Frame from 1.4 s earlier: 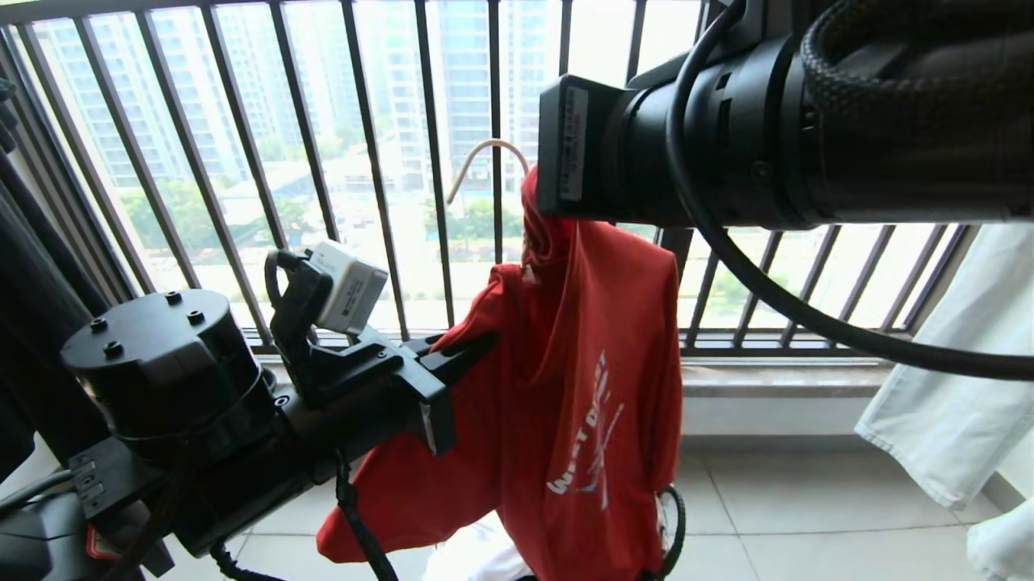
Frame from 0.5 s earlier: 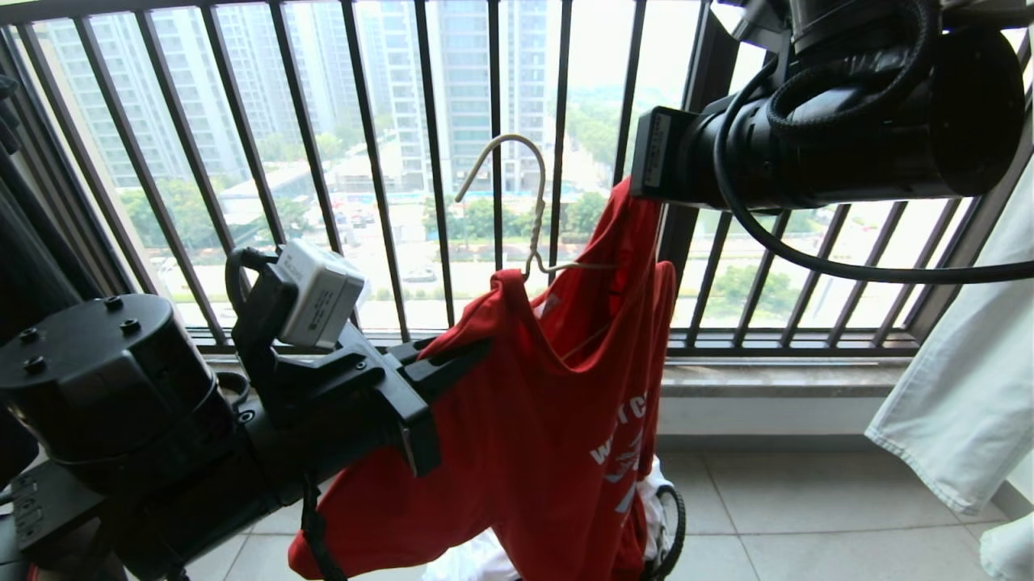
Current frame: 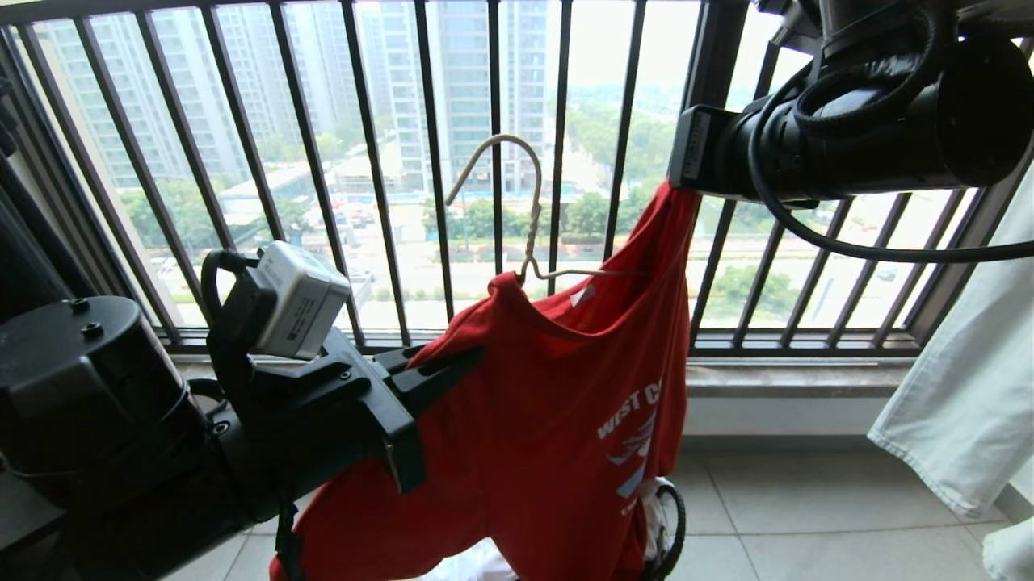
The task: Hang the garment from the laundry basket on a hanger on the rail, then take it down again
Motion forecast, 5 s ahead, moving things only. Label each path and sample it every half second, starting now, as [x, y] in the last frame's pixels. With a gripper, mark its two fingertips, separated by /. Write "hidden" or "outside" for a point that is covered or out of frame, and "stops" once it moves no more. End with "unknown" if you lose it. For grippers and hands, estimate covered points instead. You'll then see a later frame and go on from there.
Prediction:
white wire hanger: [522, 308] [521, 300] [521, 292] [520, 287] [520, 286] [520, 286] [517, 298] [517, 303] [517, 303] [510, 301] [507, 286]
robot's left gripper: [474, 338]/[481, 343] [464, 329]/[471, 334] [452, 310]/[459, 316] [450, 307]/[457, 313] [446, 309]/[453, 315] [441, 305]/[449, 311] [437, 309]/[444, 314] [442, 312]/[450, 318] [443, 315]/[451, 320] [442, 317]/[450, 323] [434, 304]/[441, 310]
robot's right gripper: [682, 177]/[683, 177] [703, 186]/[705, 187] [724, 211]/[726, 211] [738, 215]/[740, 216] [751, 207]/[753, 207] [750, 222]/[752, 222] [761, 219]/[763, 219] [690, 208]/[692, 209] [615, 228]/[617, 228] [663, 199]/[666, 199] [723, 188]/[725, 187]

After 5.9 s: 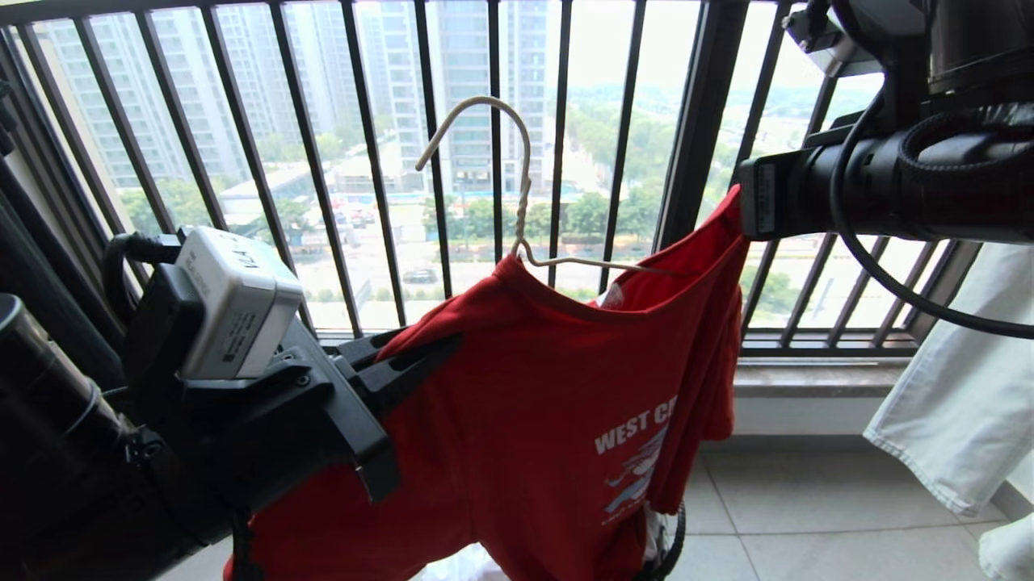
white wire hanger: [522, 290] [537, 311] [527, 321] [523, 316] [523, 313] [542, 308] [546, 297] [546, 285] [546, 284] [539, 283] [532, 283]
robot's left gripper: [451, 319]/[458, 326] [467, 340]/[475, 348] [466, 339]/[473, 346] [462, 332]/[469, 338] [459, 327]/[466, 333] [489, 331]/[496, 337] [499, 318]/[507, 323] [506, 307]/[514, 311] [510, 306]/[518, 311] [508, 304]/[516, 308] [500, 291]/[508, 294]
robot's right gripper: [741, 195]/[743, 195] [731, 196]/[733, 196] [692, 205]/[694, 204] [654, 215]/[656, 214] [600, 247]/[603, 247] [570, 242]/[572, 241] [545, 257]/[548, 256] [525, 271]/[528, 270] [511, 272]/[514, 270] [515, 290]/[518, 288] [550, 337]/[552, 335]

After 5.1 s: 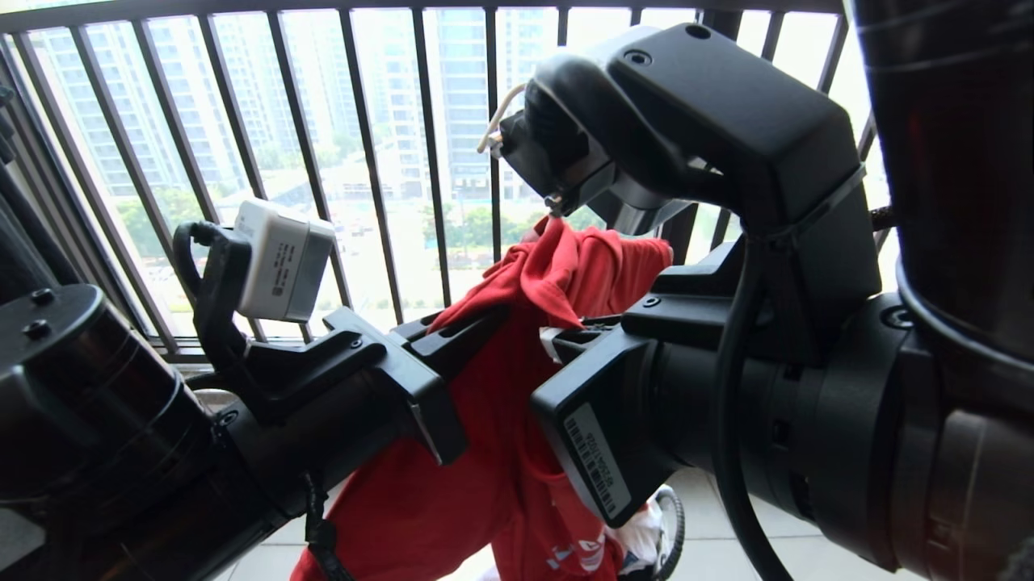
red printed T-shirt: [504, 428] [493, 472] [493, 477] [489, 451] [485, 421] [481, 391] [472, 382] [461, 381] [451, 379] [451, 377] [448, 371]
white wire hanger: [530, 282] [503, 453] [494, 469] [490, 447] [487, 420] [484, 393] [478, 394] [470, 404] [462, 405] stops
robot's left gripper: [499, 289]/[507, 293] [495, 281]/[502, 284] [499, 284]/[505, 287] [491, 274]/[498, 277] [462, 214]/[469, 214] [465, 190]/[471, 190] [451, 175]/[457, 175] [446, 169]/[453, 169] [442, 167]/[448, 166] [439, 163]/[446, 162] [432, 152]/[438, 151]
robot's right gripper: [554, 338]/[557, 336] [573, 403]/[576, 400] [578, 410]/[580, 408] [590, 396]/[592, 394] [579, 323]/[581, 321] [546, 325]/[548, 323] [526, 354]/[553, 328] [505, 373]/[574, 309] [546, 367]/[612, 313] [613, 354]/[614, 352] [571, 383]/[598, 372]

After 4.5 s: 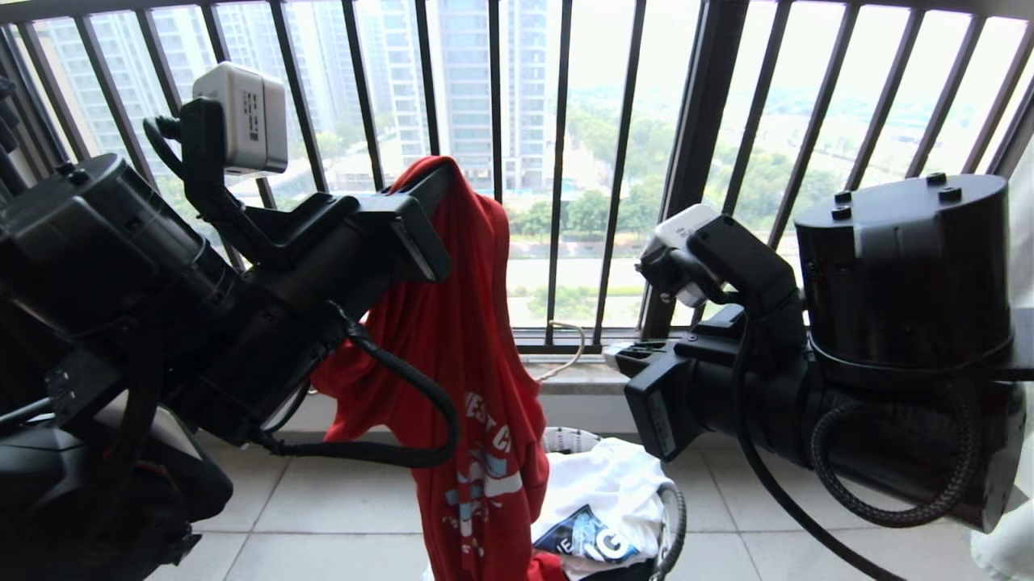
red printed T-shirt: [451, 378] [448, 372] [440, 367] [432, 362] [427, 358] [426, 358] [433, 370] [451, 401] [462, 434] [485, 454] [503, 461]
white wire hanger: [462, 403] [461, 399] [454, 396] [448, 394] [443, 392] [443, 392] [439, 395] [442, 395] [471, 379] [499, 361] [518, 346]
robot's left gripper: [440, 163]/[446, 163] [432, 153]/[439, 152] [422, 137]/[428, 136] [415, 129]/[422, 128] [412, 124]/[418, 123] [411, 124]/[418, 122] [409, 123]/[416, 122] [420, 153]/[426, 153] [431, 234]/[437, 236] [423, 299]/[429, 302] [414, 305]/[420, 308]
robot's right gripper: [612, 353]/[614, 351] [576, 382]/[599, 372] [515, 360]/[573, 355] [516, 352]/[583, 366] [511, 345]/[580, 369] [513, 358]/[562, 376] [536, 351]/[539, 353] [562, 313]/[565, 314] [573, 286]/[576, 287] [590, 249]/[594, 250] [595, 230]/[599, 231]

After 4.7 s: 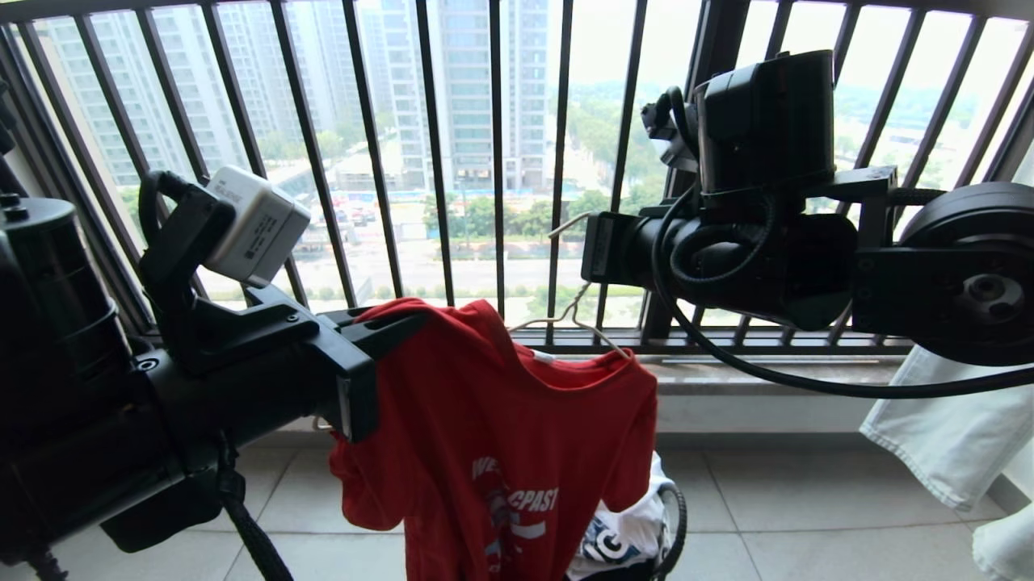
red printed T-shirt: [498, 462] [508, 460] [518, 459] [524, 453] [540, 445] [566, 441] [595, 438] [624, 436] [659, 436] [692, 437] [708, 450]
white wire hanger: [512, 352] [524, 340] [535, 329] [543, 319] [559, 312] [588, 307] [622, 300] [656, 293] [689, 288] [720, 284] [732, 304]
robot's left gripper: [416, 303]/[422, 307] [414, 308]/[420, 312] [382, 298]/[433, 335] [304, 241]/[371, 276] [301, 238]/[305, 239] [274, 220]/[278, 222] [268, 220]/[272, 221] [266, 226]/[270, 228] stops
robot's right gripper: [592, 245]/[596, 245] [595, 221]/[599, 221] [597, 215]/[601, 215] [603, 197]/[607, 197] [616, 188]/[621, 188] [641, 188]/[646, 187] [682, 155]/[686, 155] [732, 145]/[737, 145] [758, 136]/[764, 136] [785, 150]/[790, 149] [790, 176]/[795, 176]

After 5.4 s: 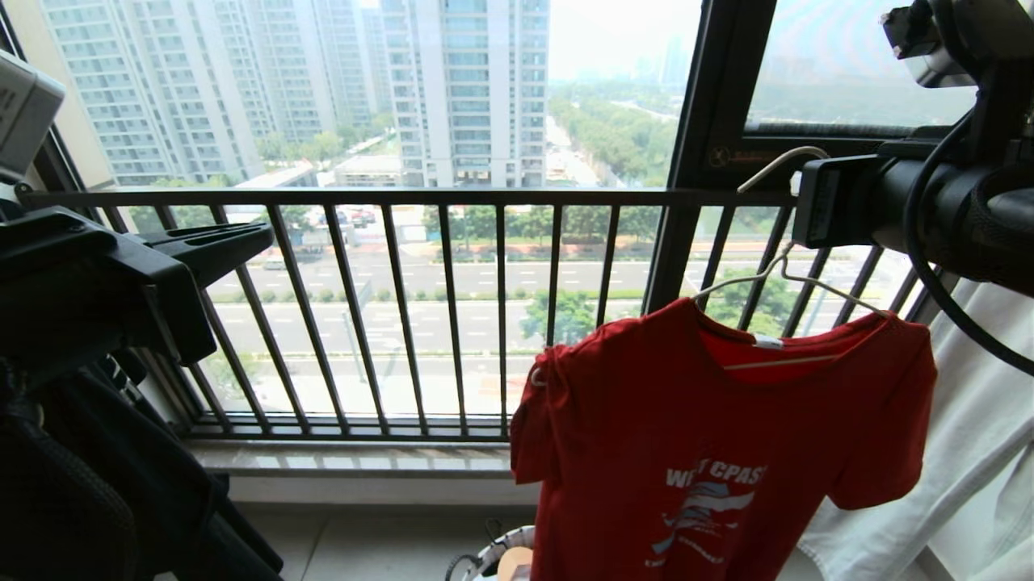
red printed T-shirt: [719, 462] [755, 438] [759, 432] [699, 450] [638, 467] [585, 482] [561, 487] [547, 487] [549, 484] [520, 482] [509, 484]
white wire hanger: [745, 316] [784, 279] [788, 268] [717, 293] [646, 319] [585, 340] [565, 344] [553, 343] [554, 339] [532, 339] [522, 341]
robot's left gripper: [262, 226]/[265, 227] [261, 225]/[265, 227] [308, 261]/[311, 263] [370, 318]/[372, 320] [390, 357]/[409, 387] [394, 355]/[436, 419] [412, 365]/[463, 436] [423, 379]/[475, 450] [440, 405]/[451, 420] [434, 404]/[439, 411] [429, 395]/[434, 402]
robot's right gripper: [802, 184]/[807, 183] [874, 138]/[880, 138] [864, 136]/[870, 135] [744, 129]/[750, 129] [658, 176]/[663, 175] [608, 193]/[614, 192] [589, 194]/[595, 193] [582, 185]/[588, 184] [581, 183]/[586, 182] [576, 190]/[582, 188] [542, 203]/[607, 188]

